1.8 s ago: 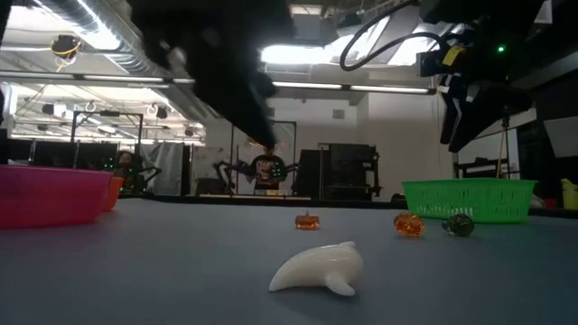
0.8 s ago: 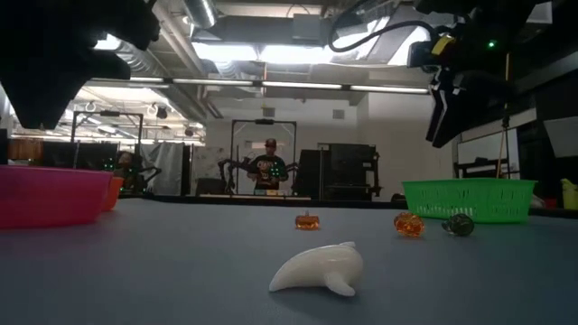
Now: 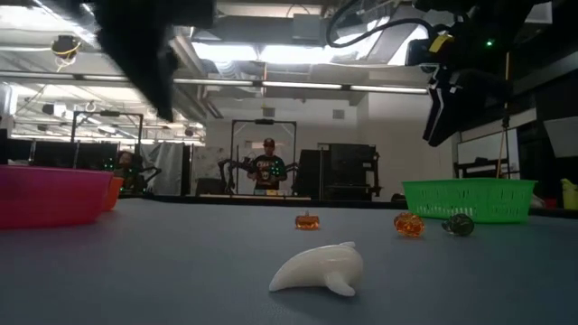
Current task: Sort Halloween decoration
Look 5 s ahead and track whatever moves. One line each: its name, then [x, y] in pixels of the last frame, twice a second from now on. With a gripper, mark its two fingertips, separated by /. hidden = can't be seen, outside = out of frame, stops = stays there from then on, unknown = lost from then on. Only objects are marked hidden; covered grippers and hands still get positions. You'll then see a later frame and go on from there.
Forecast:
robot's left gripper: [171, 126]/[166, 120] [296, 88]/[304, 74] [321, 163]/[331, 155] [310, 226]/[319, 229] [306, 230]/[314, 233] [307, 231]/[312, 233] [307, 231]/[311, 233] [309, 231]/[313, 232] [309, 231]/[313, 232] [308, 223]/[312, 224] [300, 181]/[303, 178]

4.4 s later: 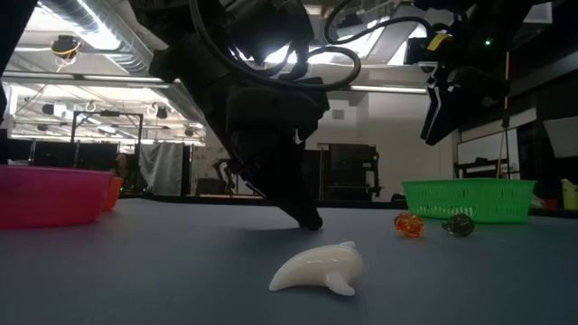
orange translucent pumpkin: [307, 221] hidden hidden [52, 140] hidden hidden hidden hidden hidden hidden hidden
dark translucent ornament: [458, 225] [458, 225] [458, 225] [458, 225] [458, 225] [458, 225] [458, 225] [458, 225] [449, 218] [403, 182] [358, 147]
robot's left gripper: [310, 228]/[314, 230] [307, 195]/[311, 194] [200, 138]/[198, 133] [49, 144]/[38, 143] [54, 143]/[36, 143] [66, 143]/[48, 143] [72, 144]/[54, 142] [72, 144]/[54, 142] [72, 144]/[54, 142] [72, 144]/[54, 142] [76, 120]/[59, 113]
robot's right gripper: [428, 144]/[423, 139] [427, 144]/[423, 139] [427, 144]/[423, 139] [441, 146]/[432, 146] [437, 122]/[421, 133] [474, 102]/[440, 121] [467, 194]/[434, 192] [475, 243]/[441, 233] [469, 242]/[449, 236] [467, 242]/[450, 237] [409, 191]/[395, 189]

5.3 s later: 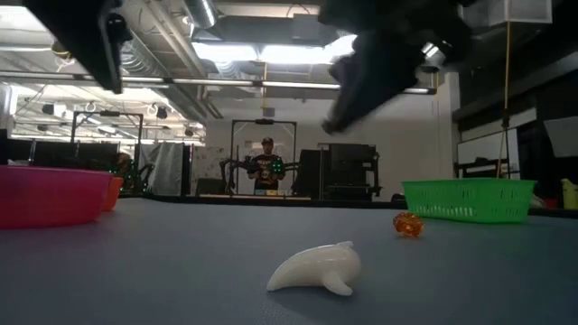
dark translucent ornament: [331, 125] [292, 88] hidden hidden hidden hidden hidden hidden hidden hidden hidden
robot's left gripper: [117, 97]/[108, 90] [205, 60]/[205, 56] [244, 11]/[245, 10] outside outside outside outside outside outside stops
robot's right gripper: [339, 133]/[332, 134] [274, 62]/[275, 70] [250, 9]/[252, 26] outside/[246, 3] outside outside outside outside outside outside outside

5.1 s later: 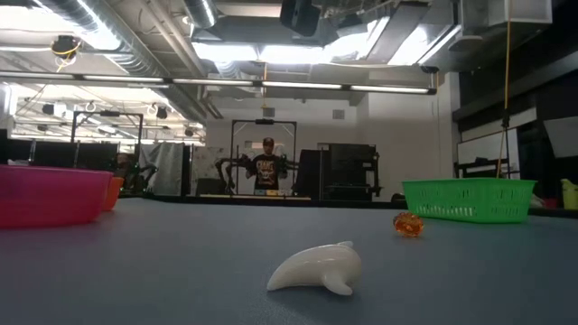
robot's left gripper: outside outside outside [224, 46]/[223, 48] [132, 118]/[130, 120] [93, 159]/[91, 163] [90, 161]/[88, 169] [92, 159]/[88, 172] [97, 159]/[94, 174] [151, 130]/[158, 140] [237, 93]/[247, 88]
robot's right gripper: outside outside outside [295, 59]/[295, 87] [294, 61]/[294, 87] [294, 65]/[293, 89] [292, 73]/[293, 94] [292, 73]/[293, 95] [292, 73]/[293, 94] [323, 48]/[321, 69] [379, 20]/[375, 35]

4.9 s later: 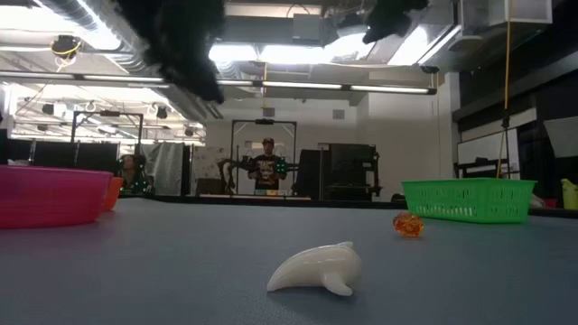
orange translucent pumpkin: [408, 225] [408, 225] [408, 225] [408, 225] [408, 225] [408, 225] [408, 225] [409, 225] [411, 225] [404, 220] [365, 194]
robot's left gripper: [211, 104]/[221, 104] [274, 82]/[279, 56] [317, 114]/[308, 74] [306, 181]/[294, 163] [307, 180]/[298, 164] [309, 179]/[296, 168] [309, 180]/[296, 170] [309, 181]/[298, 172] [310, 181]/[299, 172] [312, 181]/[301, 172] [325, 175]/[328, 174]
robot's right gripper: [364, 25]/[361, 41] [395, 7]/[386, 22] [397, 4]/[387, 20] [410, 29]/[398, 43] [439, 99]/[411, 107] [435, 150]/[402, 154] [420, 218]/[384, 211] [420, 241]/[384, 231] [413, 241]/[394, 235] [405, 235]/[387, 230] [363, 202]/[351, 197]

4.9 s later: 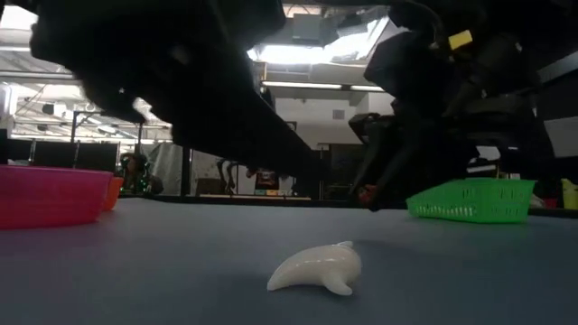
orange translucent pumpkin: [368, 195] [346, 185] [340, 168] [340, 164] hidden hidden hidden hidden hidden hidden hidden
robot's left gripper: [324, 175]/[324, 174] [332, 182]/[345, 174] [298, 173]/[307, 169] [246, 177]/[250, 179] [299, 149]/[314, 137] [315, 133]/[330, 116] [319, 129]/[334, 112] [319, 129]/[333, 112] [322, 126]/[330, 116] stops
robot's right gripper: [367, 205]/[354, 200] [343, 193]/[336, 186] [336, 177]/[333, 166] [337, 171]/[335, 160] [326, 156]/[326, 147] [315, 138]/[316, 130] [307, 122]/[310, 116] stops

